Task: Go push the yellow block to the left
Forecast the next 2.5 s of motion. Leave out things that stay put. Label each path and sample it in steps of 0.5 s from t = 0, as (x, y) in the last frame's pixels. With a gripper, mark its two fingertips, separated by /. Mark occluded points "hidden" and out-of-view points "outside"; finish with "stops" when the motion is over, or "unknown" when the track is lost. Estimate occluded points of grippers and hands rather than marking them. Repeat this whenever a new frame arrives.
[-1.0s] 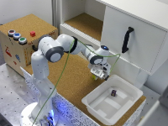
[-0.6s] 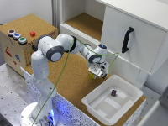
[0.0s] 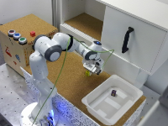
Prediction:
yellow block: (88, 73) (86, 72) (85, 72) (82, 69) (78, 67) (76, 66)
gripper: (92, 72)/(92, 72) (89, 70)/(89, 70) (88, 70)/(88, 70) (86, 68)/(85, 68) (82, 66)/(82, 66) (78, 64)/(78, 64)

